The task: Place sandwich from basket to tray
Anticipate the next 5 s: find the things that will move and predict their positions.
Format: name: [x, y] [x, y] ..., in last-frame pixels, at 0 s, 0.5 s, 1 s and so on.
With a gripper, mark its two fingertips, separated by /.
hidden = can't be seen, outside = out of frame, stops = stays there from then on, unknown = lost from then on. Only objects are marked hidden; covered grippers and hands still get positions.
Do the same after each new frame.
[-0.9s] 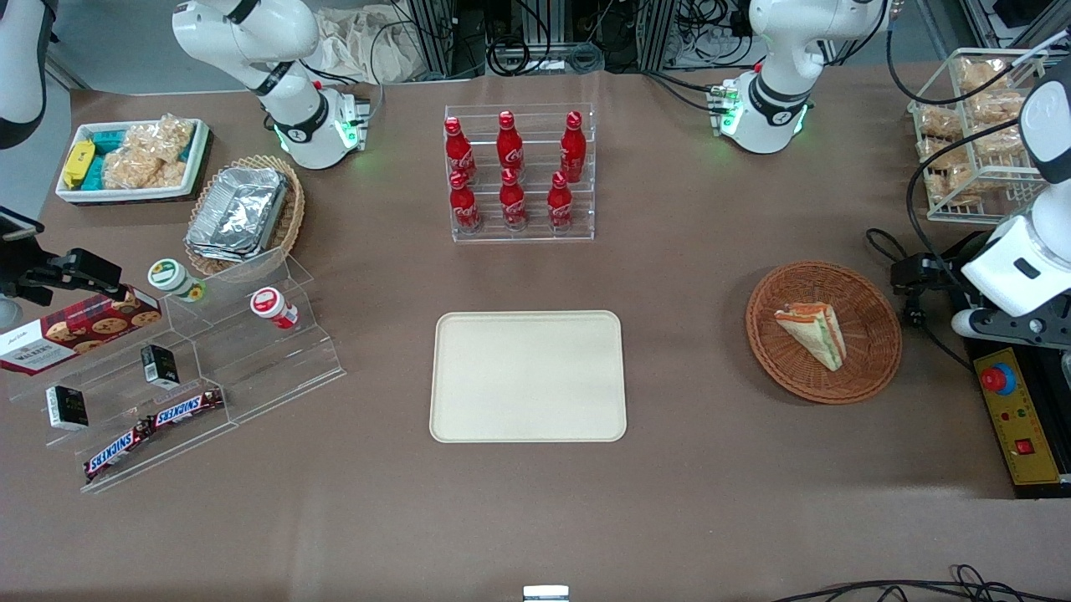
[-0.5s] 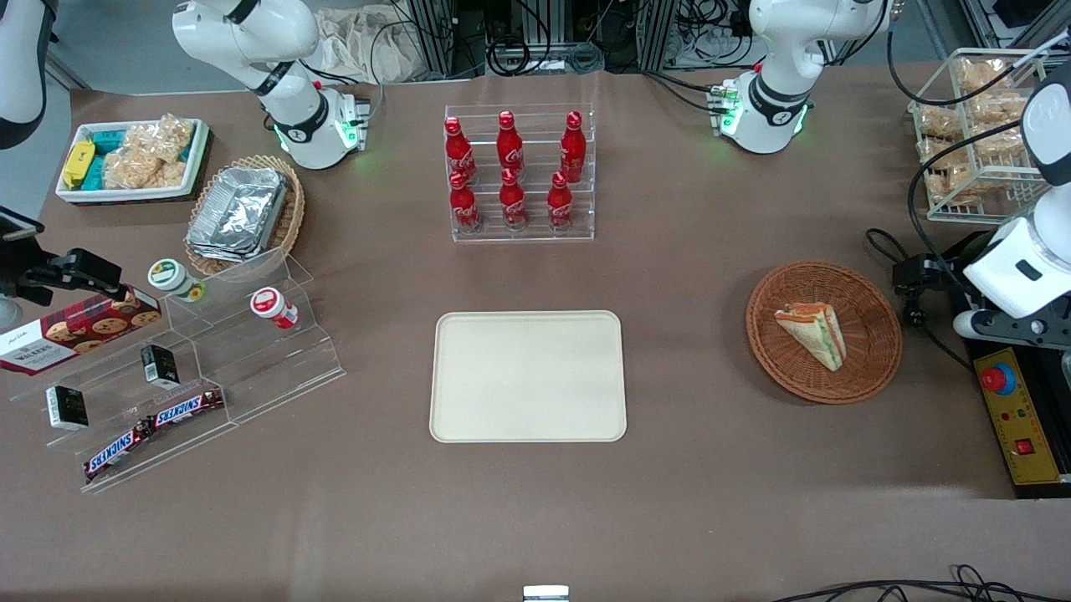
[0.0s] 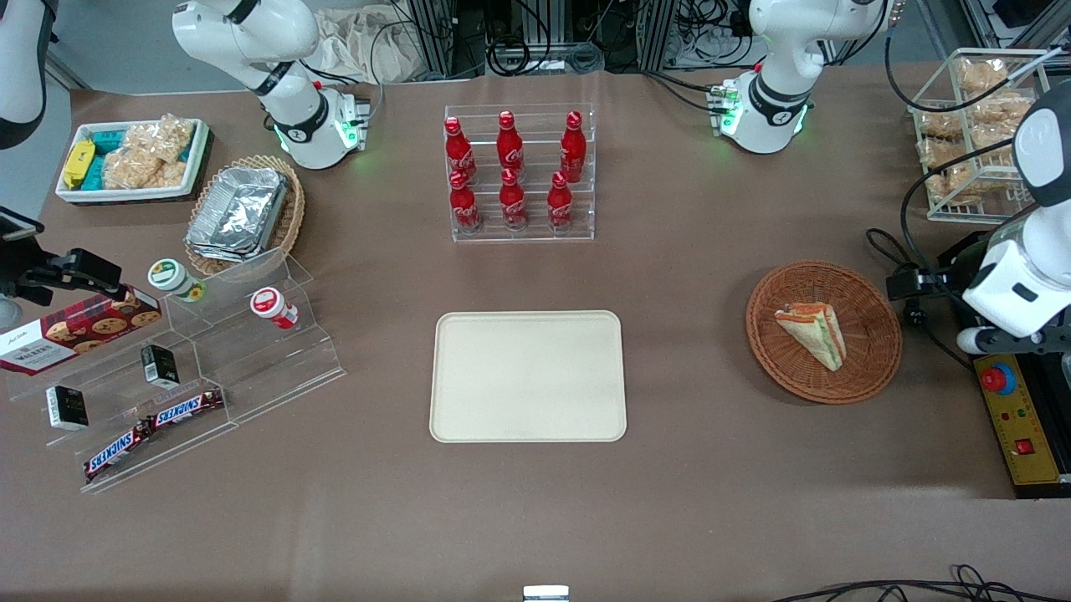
wrapped triangular sandwich: [813, 331] [813, 331] [813, 331] [813, 331] [813, 331] [813, 331] [813, 331] [813, 331] [828, 326] [823, 323] [755, 318]
gripper: [891, 305]/[953, 300] [884, 339]/[922, 308] [859, 356]/[884, 321] [841, 353]/[862, 317] [825, 351]/[845, 315] [820, 348]/[841, 313] [818, 348]/[838, 313] [819, 342]/[829, 326] [830, 336]/[838, 327] [842, 328]/[849, 323] [699, 314]/[708, 312]

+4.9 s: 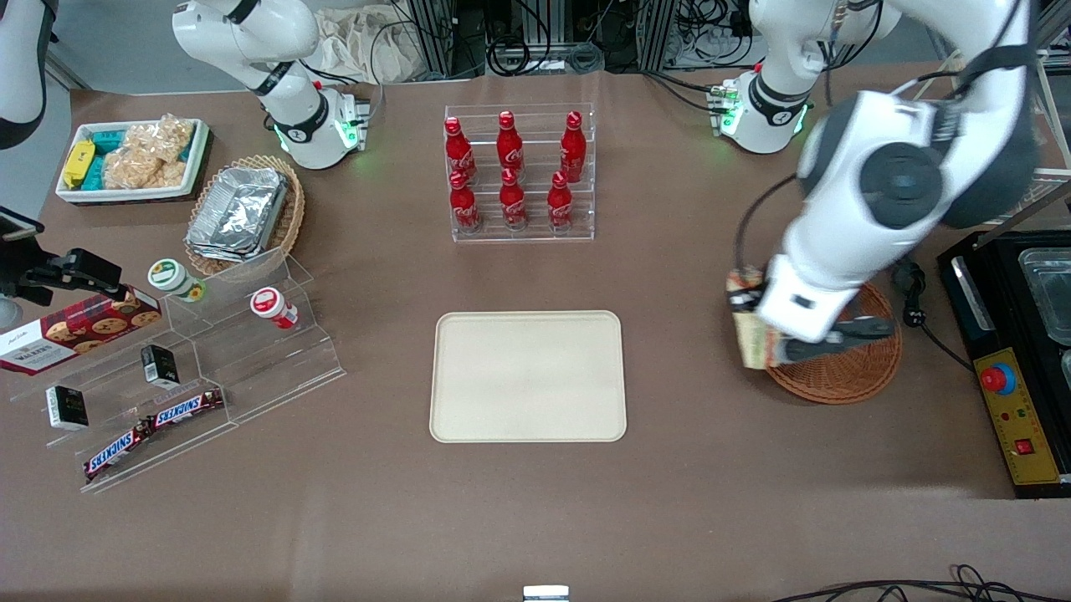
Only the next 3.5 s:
wrapped triangular sandwich: [755, 318] hidden [580, 355] [585, 372] stops
gripper: [751, 317]/[760, 315] [597, 311]/[605, 310] [573, 348]/[580, 348] [579, 365]/[587, 365] [582, 373]/[623, 370] [656, 348]/[711, 339] [752, 321]/[811, 309] [859, 321]/[918, 307]

